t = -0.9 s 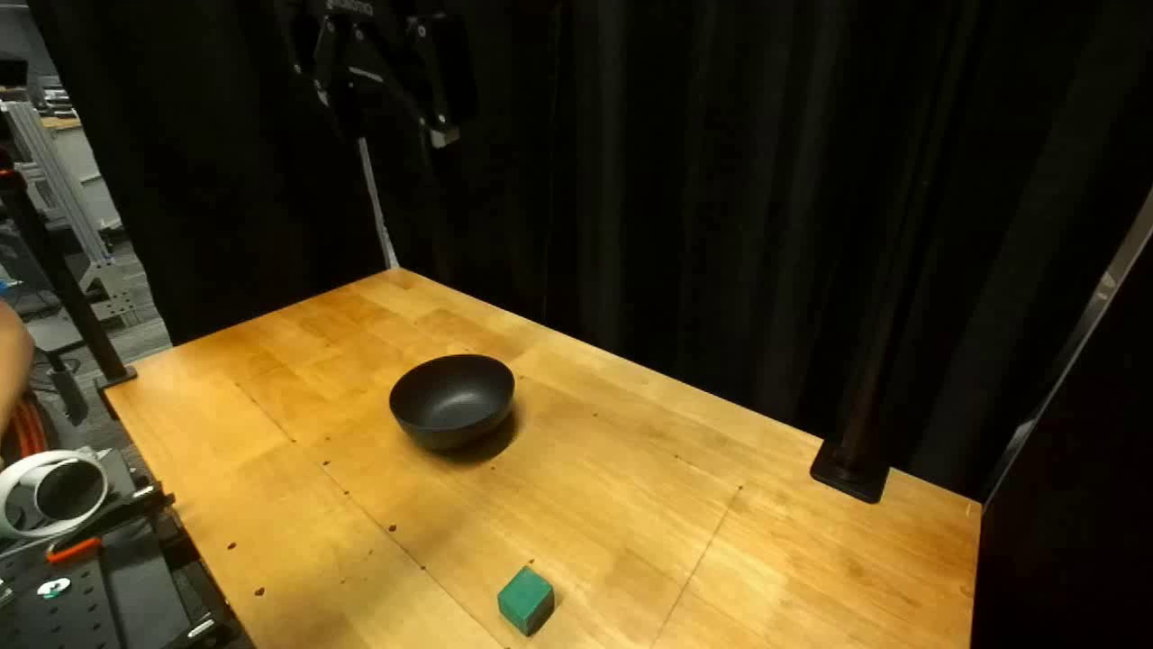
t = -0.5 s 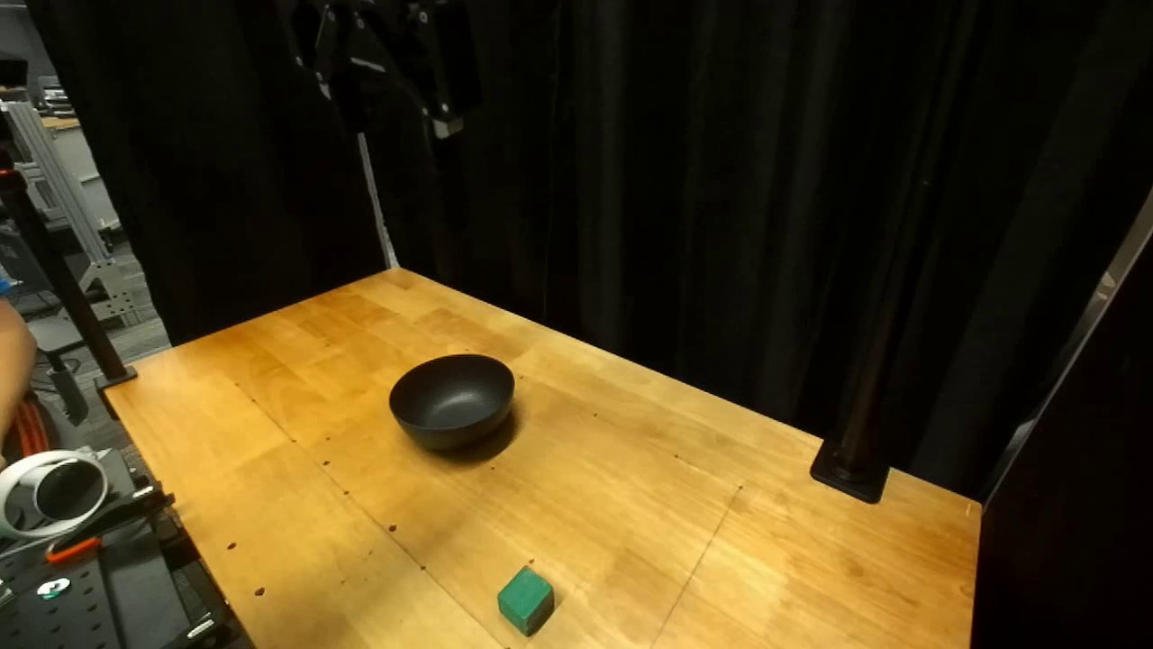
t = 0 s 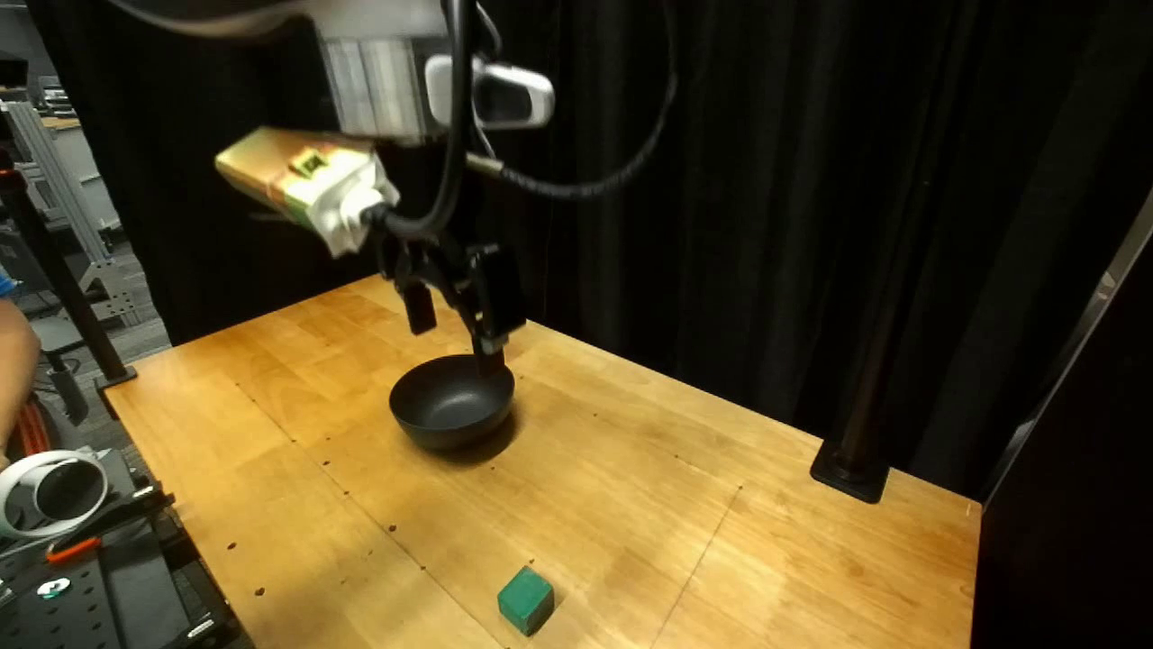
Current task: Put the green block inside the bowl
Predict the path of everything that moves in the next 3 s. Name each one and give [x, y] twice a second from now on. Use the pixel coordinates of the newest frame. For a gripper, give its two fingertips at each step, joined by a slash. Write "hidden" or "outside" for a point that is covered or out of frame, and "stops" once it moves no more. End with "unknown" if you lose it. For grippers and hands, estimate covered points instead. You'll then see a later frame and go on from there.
green block: [526, 600] [526, 600] [526, 600] hidden [531, 608] [508, 531] [459, 373]
gripper: [491, 374]/[427, 336] [484, 532]/[439, 467] [493, 604]/[454, 531] [522, 647]/[481, 573] outside/[512, 601] [515, 564]/[495, 533] [455, 379]/[438, 358]

